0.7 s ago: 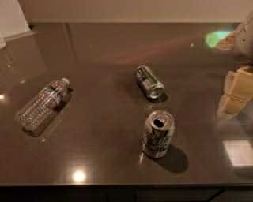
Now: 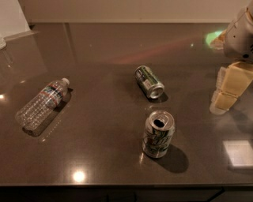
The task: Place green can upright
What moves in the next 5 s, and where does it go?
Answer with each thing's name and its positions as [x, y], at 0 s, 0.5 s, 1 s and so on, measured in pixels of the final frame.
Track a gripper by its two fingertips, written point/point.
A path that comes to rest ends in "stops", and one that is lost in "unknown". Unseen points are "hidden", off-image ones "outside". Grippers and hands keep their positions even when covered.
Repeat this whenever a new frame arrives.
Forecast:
robot gripper: [215, 111]/[211, 46] [191, 102]/[197, 44] [167, 93]/[183, 43] [154, 87]/[181, 47] [141, 80]/[180, 50] [138, 80]/[187, 56] [137, 82]/[189, 61] [136, 83]/[188, 63] [134, 83]/[184, 64] [132, 84]/[177, 66] [132, 84]/[170, 71]

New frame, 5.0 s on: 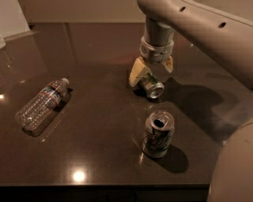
green soda can: [149, 82] [151, 79] [152, 75] [143, 62] [136, 55] [133, 53] [139, 57] [144, 62] [147, 66] [148, 69] [147, 70]
robot gripper: [132, 84]/[170, 71] [136, 80]/[165, 69] [140, 75]/[159, 68] [131, 62]/[146, 55] [125, 57]/[137, 48] [124, 55]/[133, 44] [130, 60]/[138, 47] [137, 66]/[144, 51] [140, 69]/[148, 55] [141, 72]/[150, 58] [141, 73]/[150, 58]

